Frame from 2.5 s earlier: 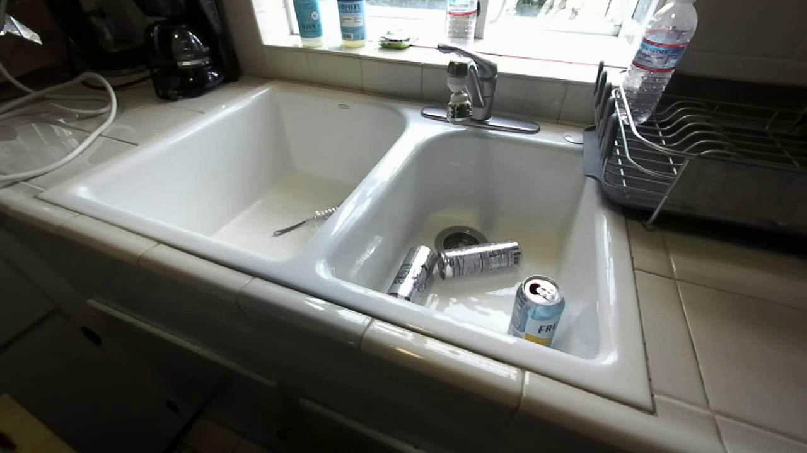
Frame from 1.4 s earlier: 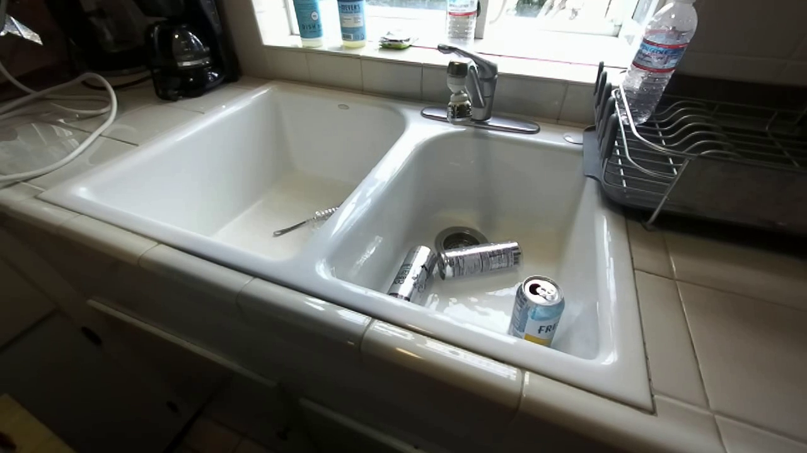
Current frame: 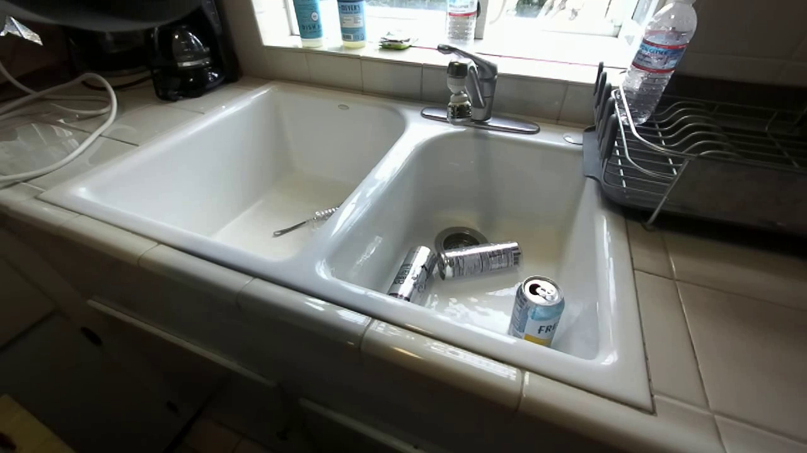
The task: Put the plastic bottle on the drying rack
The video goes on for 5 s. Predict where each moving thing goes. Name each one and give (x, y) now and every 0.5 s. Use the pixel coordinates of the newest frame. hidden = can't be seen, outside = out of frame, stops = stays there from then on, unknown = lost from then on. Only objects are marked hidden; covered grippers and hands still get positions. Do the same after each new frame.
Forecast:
clear plastic water bottle: (463, 13) (463, 13) (463, 13) (464, 5) (522, 3) (584, 2) (651, 3) (727, 27) (718, 44) (722, 46) (730, 47)

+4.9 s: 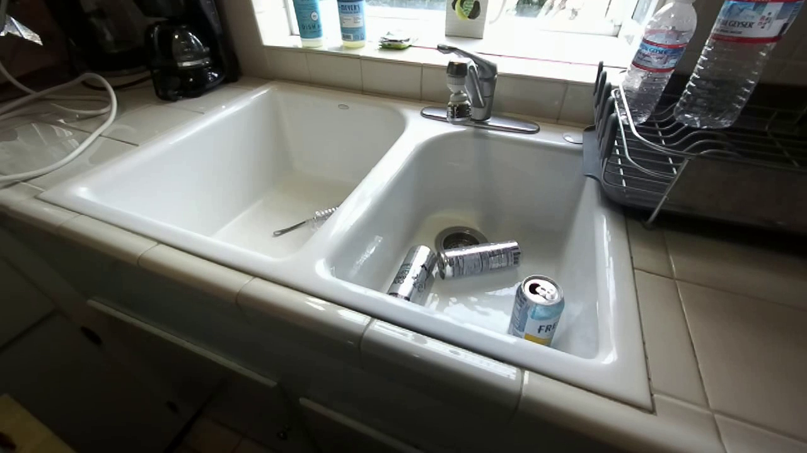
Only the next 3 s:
clear plastic water bottle: (736, 47) (689, 51) (677, 61) (672, 67) (669, 89) (666, 112) (664, 128)

